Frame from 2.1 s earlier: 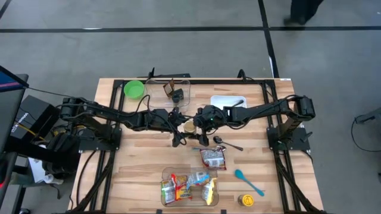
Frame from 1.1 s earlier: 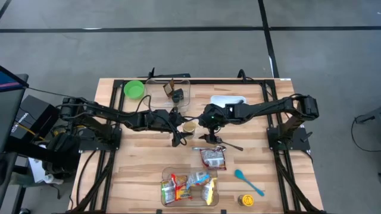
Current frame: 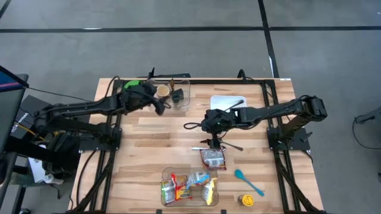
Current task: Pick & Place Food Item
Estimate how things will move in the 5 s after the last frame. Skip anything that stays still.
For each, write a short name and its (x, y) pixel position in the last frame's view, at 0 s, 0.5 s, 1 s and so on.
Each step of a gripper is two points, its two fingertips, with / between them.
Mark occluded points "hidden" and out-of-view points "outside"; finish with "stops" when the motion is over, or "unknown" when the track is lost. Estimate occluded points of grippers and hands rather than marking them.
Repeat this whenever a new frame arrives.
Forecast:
brown paper cup: (163, 93) (156, 87) (154, 88) (157, 89) (160, 91) (163, 92) stops
robot's left gripper: (162, 88)/(169, 96) (155, 84)/(163, 89) (152, 85)/(160, 89) (157, 89)/(165, 93) (160, 89)/(168, 93) (161, 89)/(169, 94) (160, 90)/(169, 94) (160, 90)/(169, 95) (160, 89)/(170, 95) (159, 84)/(169, 90) (162, 83)/(170, 91)

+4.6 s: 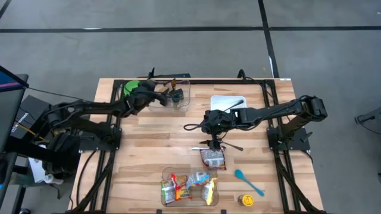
robot's left gripper: (158, 83)/(169, 89) (163, 84)/(171, 93) (167, 90)/(171, 95) (173, 107)/(174, 112) (174, 127)/(173, 133) stops
robot's right gripper: (200, 143)/(198, 128) (200, 143)/(198, 128) (200, 143)/(198, 128) (201, 143)/(199, 128) (210, 146)/(209, 131) (220, 157)/(220, 141) (232, 144)/(239, 130) (230, 144)/(237, 132) (224, 147)/(229, 137) (222, 150)/(227, 141) (220, 153)/(224, 143)

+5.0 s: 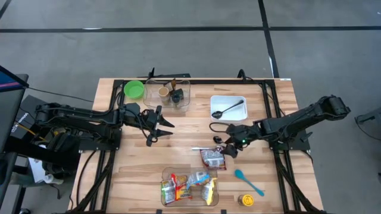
dark red and silver snack bag: (213, 159) (213, 159) (213, 158) (213, 157) (213, 157) (210, 157) (206, 155) (202, 151) (198, 147) (194, 143) (191, 137)
robot's left gripper: (174, 127)/(173, 133) (174, 127)/(173, 133) (175, 127)/(173, 133) (175, 127)/(173, 133) (175, 127)/(173, 133) (175, 127)/(173, 133) (174, 127)/(173, 133) (174, 127)/(173, 133) (175, 127)/(173, 133) (175, 124)/(174, 130) (175, 117)/(175, 123)
robot's right gripper: (220, 153)/(224, 143) (219, 154)/(224, 148) (216, 153)/(221, 148) (217, 152)/(219, 149) (217, 150)/(217, 150) (213, 150)/(213, 150) (210, 148)/(210, 148) (207, 143)/(207, 143) (203, 141)/(203, 141) (200, 138)/(200, 138) (197, 131)/(197, 131)

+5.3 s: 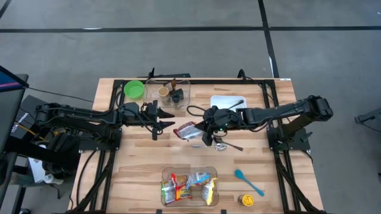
dark red and silver snack bag: (189, 131) (188, 125) (188, 124) (188, 124) (188, 124) (188, 124) (188, 124) (189, 124) (189, 124) (186, 128) (182, 143)
robot's left gripper: (175, 117)/(175, 123) (174, 120)/(174, 125) (173, 121)/(174, 126) (176, 120)/(176, 128) (178, 120)/(179, 128) (178, 122)/(178, 125) (178, 124)/(178, 124) (178, 124)/(178, 124) (178, 124)/(178, 124) (178, 126)/(178, 126) (177, 142)/(177, 142)
robot's right gripper: (195, 125)/(195, 125) (194, 119)/(194, 119) (194, 119)/(194, 119) (193, 119)/(193, 119) (193, 119)/(193, 119) (193, 119)/(193, 119) (193, 120)/(193, 120) (194, 122)/(194, 120) (194, 124)/(196, 119) (201, 120)/(203, 114) (211, 114)/(213, 110)

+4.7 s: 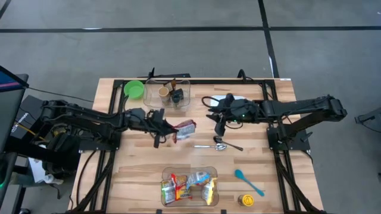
dark red and silver snack bag: (184, 130) (181, 152) (179, 159) (187, 168) (187, 174) (187, 174) (189, 174) stops
robot's left gripper: (179, 130)/(179, 130) (174, 151)/(174, 151) (172, 159)/(172, 159) (180, 168)/(180, 168) (182, 173)/(182, 173) (182, 173)/(182, 173) (188, 174)/(188, 174) (189, 170)/(189, 170) (191, 166)/(190, 170) (195, 163)/(193, 168) (197, 162)/(195, 167)

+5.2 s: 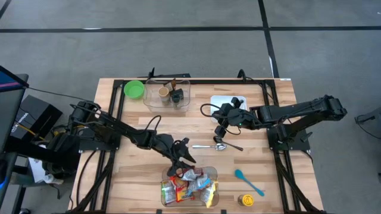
robot's left gripper: (195, 164)/(194, 169) (193, 167)/(191, 172) (193, 168)/(190, 175) (195, 156)/(191, 166) (185, 126)/(184, 135) (171, 123)/(173, 129) stops
robot's right gripper: (213, 115)/(214, 112) (213, 115)/(214, 112) (213, 115)/(214, 112) (213, 115)/(214, 113) (215, 116)/(217, 114) (217, 121)/(218, 118) (223, 138)/(223, 135) (237, 146)/(238, 143) (240, 160)/(242, 158) (247, 177)/(248, 174) (266, 191)/(265, 188)

